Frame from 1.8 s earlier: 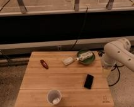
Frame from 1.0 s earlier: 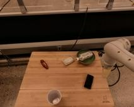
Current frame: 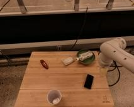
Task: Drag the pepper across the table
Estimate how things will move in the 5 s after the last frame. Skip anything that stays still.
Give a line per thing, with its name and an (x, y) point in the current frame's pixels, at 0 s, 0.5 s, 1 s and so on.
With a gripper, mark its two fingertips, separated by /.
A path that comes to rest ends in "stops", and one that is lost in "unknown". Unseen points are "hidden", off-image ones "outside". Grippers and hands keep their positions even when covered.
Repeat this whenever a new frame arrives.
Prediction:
robot's right gripper: (100, 76)/(96, 61) (93, 73)/(87, 59) (86, 70)/(80, 57) (79, 69)/(72, 56) (73, 68)/(65, 56) (69, 67)/(61, 55) (66, 66)/(57, 55) (64, 64)/(54, 54) (60, 64)/(50, 54) (57, 63)/(47, 54) (54, 64)/(44, 55)

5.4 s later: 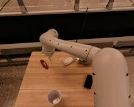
red pepper: (44, 64) (44, 64) (44, 64) (44, 64) (44, 64) (44, 64) (45, 64) (45, 65) (47, 66) (50, 67) (52, 68)
robot's right gripper: (53, 64)/(42, 56) (52, 65)/(41, 57) (52, 66)/(41, 59) (51, 67)/(40, 61) (51, 67)/(39, 63) (51, 67)/(40, 64) (52, 68)/(40, 64) (51, 67)/(43, 65) (49, 67)/(46, 66) (51, 67)/(50, 67) (53, 68)/(52, 68)

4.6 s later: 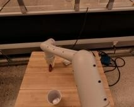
red pepper: (50, 67) (52, 68) (53, 69) (53, 69) (52, 70) (54, 68) (54, 67) stops
robot's right gripper: (52, 67)/(51, 67) (53, 69)/(52, 68) (52, 70)/(51, 70) (52, 70)/(51, 70) (51, 71)/(50, 71) (51, 72)/(49, 71) (51, 71)/(49, 71) (50, 72)/(49, 72) stops

